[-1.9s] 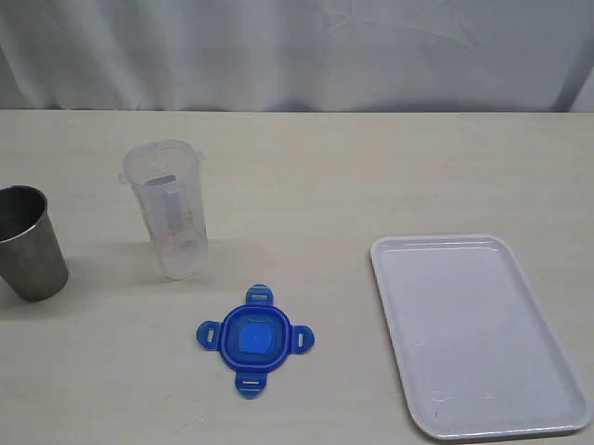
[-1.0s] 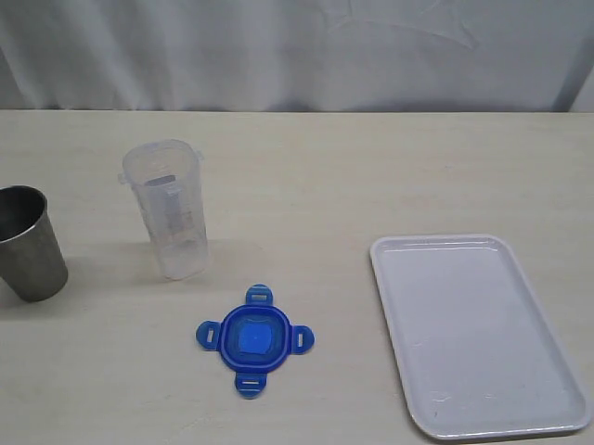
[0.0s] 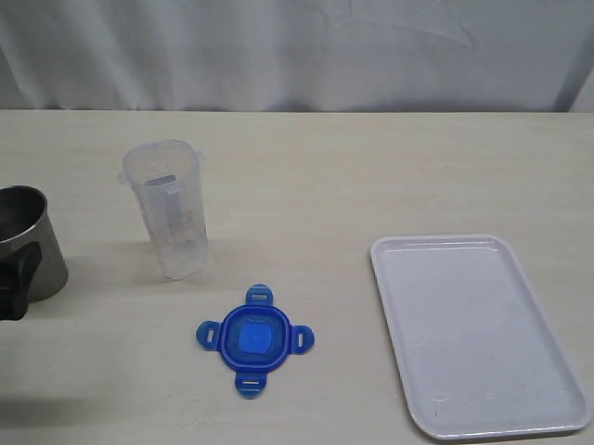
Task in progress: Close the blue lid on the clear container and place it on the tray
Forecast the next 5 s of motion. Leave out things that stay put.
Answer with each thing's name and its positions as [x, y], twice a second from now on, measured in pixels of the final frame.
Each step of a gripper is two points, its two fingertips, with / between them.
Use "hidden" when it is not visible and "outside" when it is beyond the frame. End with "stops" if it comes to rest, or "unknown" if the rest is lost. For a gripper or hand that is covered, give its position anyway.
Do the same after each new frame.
metal cup: [27, 243] [27, 243] [27, 243] [27, 243] [27, 243] [27, 243] [27, 243] [27, 243] [27, 243] [32, 243] [42, 242]
black robot gripper: [36, 248]/[0, 218] [41, 253]/[0, 222] [51, 258]/[0, 226] [66, 270]/[0, 234] [69, 273]/[0, 235] [69, 273]/[0, 235] [71, 270]/[1, 232] [71, 255]/[3, 222] [71, 240]/[6, 212] [75, 235]/[14, 211] [83, 238]/[26, 216]

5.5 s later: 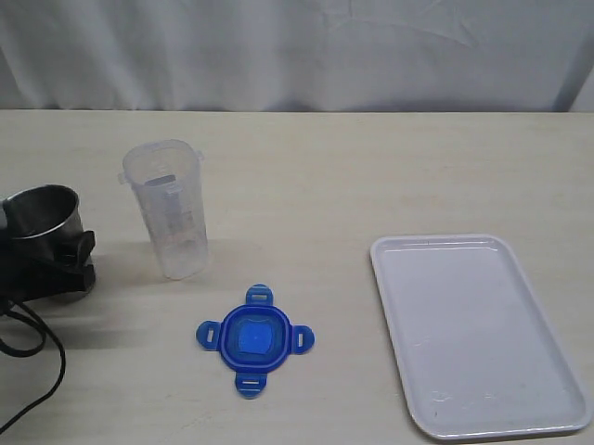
metal cup: [51, 242] [34, 210] [19, 167] [43, 146] [66, 126] [85, 109] [88, 108] stops
black robot gripper: [90, 240]/[37, 221] [75, 206]/[23, 189] [57, 159]/[6, 146] [82, 144]/[30, 132] [108, 129]/[55, 117] [128, 118]/[75, 104] [130, 126]/[78, 101] [130, 133]/[81, 98] [128, 137]/[83, 97] [126, 141]/[84, 96] [124, 143]/[84, 96]

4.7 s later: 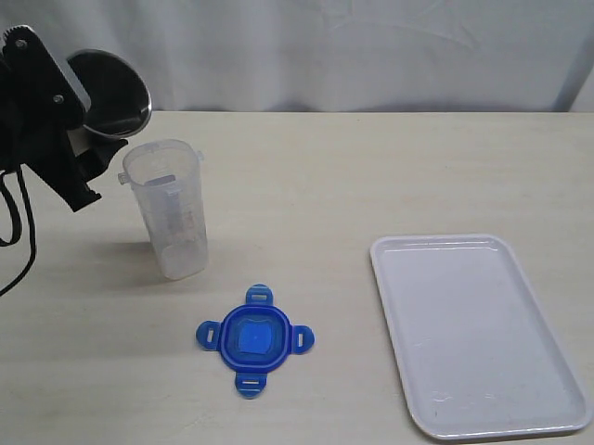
metal cup: [90, 110] [90, 111] [90, 112] [90, 112] [90, 113] [89, 113] [89, 114] [88, 116] [86, 116] [84, 112] [53, 113]
black robot gripper: [125, 142]/[84, 96] [123, 144]/[84, 96] [122, 146]/[84, 96] [122, 146]/[84, 96] [121, 147]/[84, 97] [120, 149]/[84, 98] [118, 150]/[84, 98] [116, 152]/[84, 100] [115, 151]/[81, 100] [117, 145]/[78, 98] [90, 130]/[43, 102]

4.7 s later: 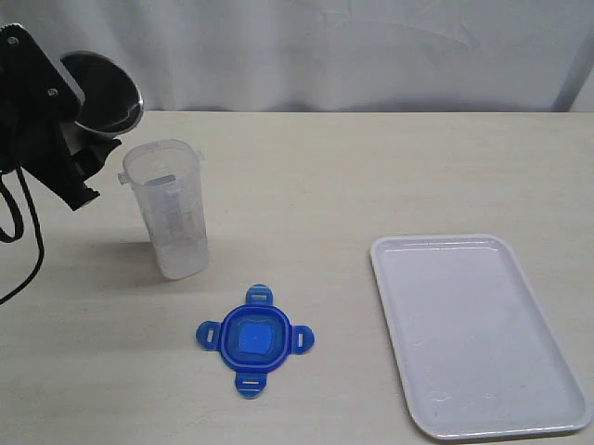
metal cup: [84, 110] [32, 115] [45, 131] [69, 131] [79, 128] stops
black robot gripper: [118, 142]/[76, 97] [72, 122]/[20, 106] [81, 128]/[33, 119] [100, 127]/[57, 118] [110, 126]/[67, 117] [117, 130]/[67, 118] [120, 137]/[59, 118] [116, 143]/[57, 118] [109, 152]/[50, 125] [84, 169]/[25, 152] [32, 185]/[0, 176]

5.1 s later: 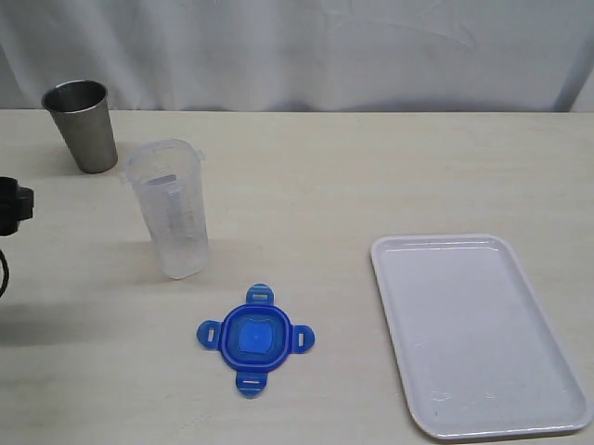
blue lid with four tabs: [254, 339] [254, 339] [254, 339] [254, 339] [254, 339] [257, 339] [274, 340] [285, 341] stops
black robot gripper: [19, 184]/[0, 176] [61, 248]/[26, 229] [115, 321]/[91, 286] [181, 358]/[156, 321] [215, 342]/[194, 309] [239, 331]/[222, 302] [250, 331]/[240, 306] [259, 337]/[265, 311] [291, 388]/[277, 306] [290, 405]/[278, 312] [288, 401]/[278, 318]

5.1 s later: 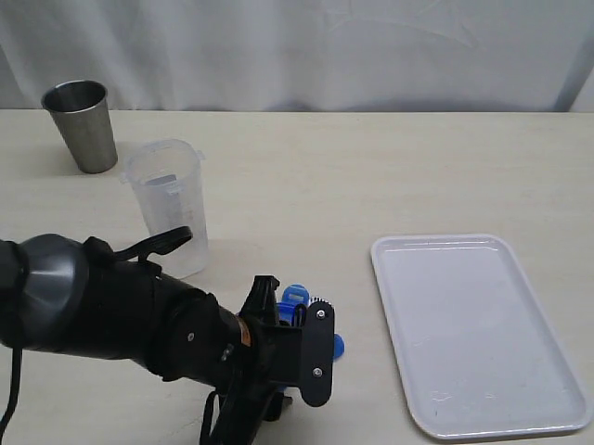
blue lid with four tabs: [286, 339] [286, 339] [286, 338] [287, 335] [288, 332] [289, 330] [289, 329] [290, 328] [297, 316] [296, 324] [296, 324]
black robot gripper: [288, 400]/[278, 319] [278, 413]/[277, 320] [279, 403]/[279, 320] [278, 396]/[279, 320] [276, 391]/[279, 320] [272, 400]/[276, 319] [268, 409]/[273, 317] [289, 386]/[283, 309] [278, 380]/[283, 312] [273, 369]/[278, 311] [290, 330]/[300, 294]

